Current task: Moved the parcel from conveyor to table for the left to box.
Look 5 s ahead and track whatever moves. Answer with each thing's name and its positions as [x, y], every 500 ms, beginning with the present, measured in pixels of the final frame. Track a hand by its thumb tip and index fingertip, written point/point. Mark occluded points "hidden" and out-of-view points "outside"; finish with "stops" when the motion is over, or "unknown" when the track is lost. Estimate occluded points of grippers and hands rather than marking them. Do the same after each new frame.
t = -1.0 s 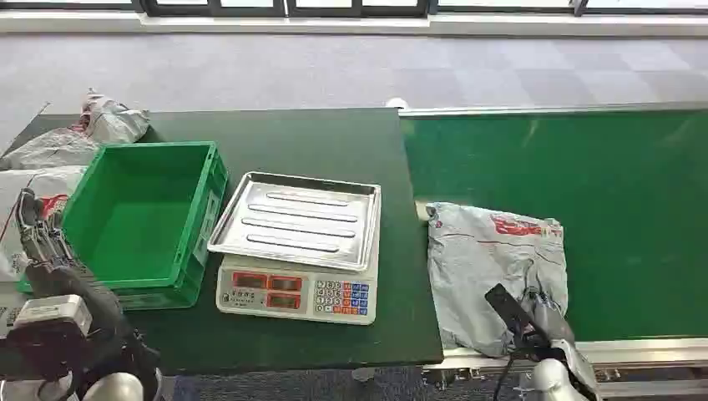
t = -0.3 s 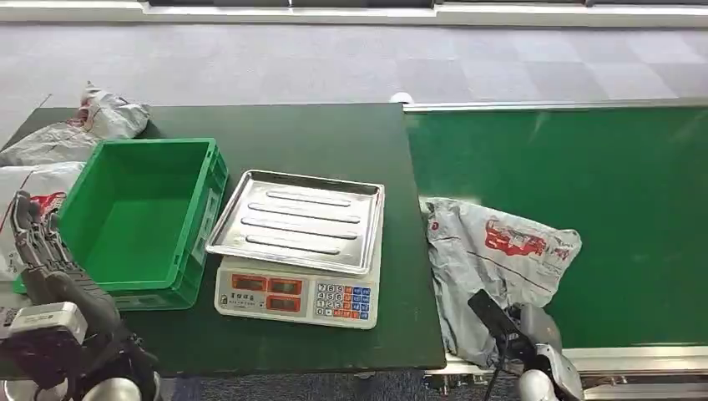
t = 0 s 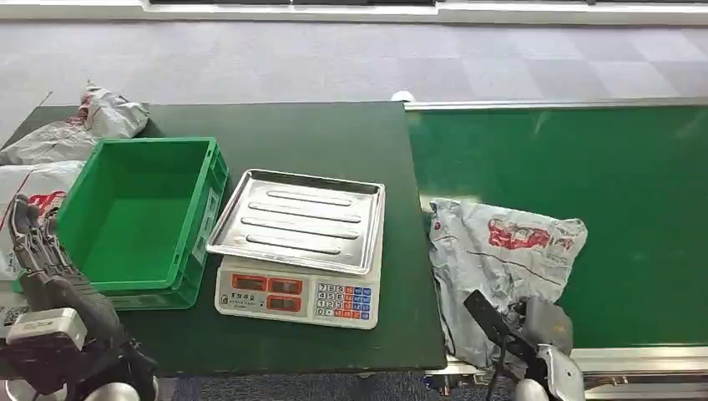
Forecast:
gray plastic parcel with red print: [501, 280] [543, 228] [508, 181] [325, 141] [285, 186] [291, 218] [294, 224] [295, 226] [295, 226] [305, 220] [311, 219]
left robot hand: [51, 215]/[21, 196] [47, 224]/[13, 205] [58, 221]/[26, 199] [99, 196]/[71, 172] [105, 191]/[77, 167] [104, 191]/[77, 166] [137, 229]/[105, 164] [217, 238]/[196, 165] [293, 242]/[310, 181] [334, 258]/[360, 208] [341, 260]/[360, 225]
right robot hand: [503, 321]/[513, 304] [530, 286]/[546, 270] [510, 247]/[527, 228] [394, 192]/[406, 165] [350, 217]/[356, 171] [356, 245]/[351, 147] [386, 219]/[411, 129] [457, 245]/[530, 163] [522, 264]/[651, 216] [550, 260]/[690, 226] [560, 253]/[697, 221]

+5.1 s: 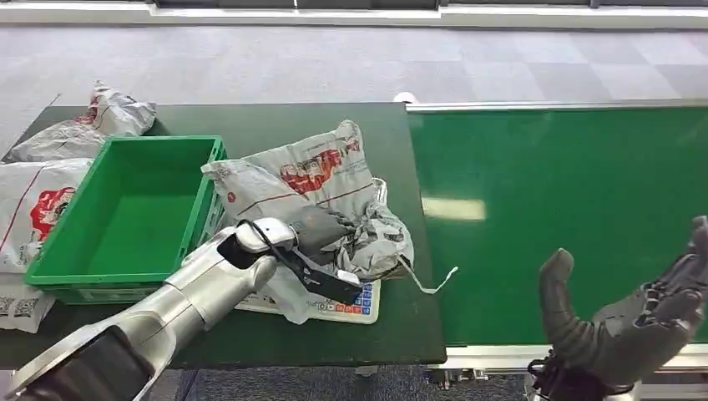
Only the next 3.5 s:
gray plastic parcel with red print: [312, 219] [284, 210] [240, 182] [174, 126] [108, 70] [91, 121] [74, 173] [64, 204]
left robot hand: [341, 258]/[357, 228] [321, 248]/[335, 215] [285, 219]/[296, 182] [225, 161]/[232, 120] [166, 104]/[168, 58] [145, 149]/[144, 105] [124, 194]/[120, 152] [112, 220]/[105, 181]
right robot hand: [562, 251]/[699, 219] [563, 253]/[698, 220] [566, 260]/[699, 230] [570, 277]/[703, 254] [574, 294]/[706, 278] [572, 297]/[703, 279] [569, 301]/[700, 280] [568, 304]/[698, 280]

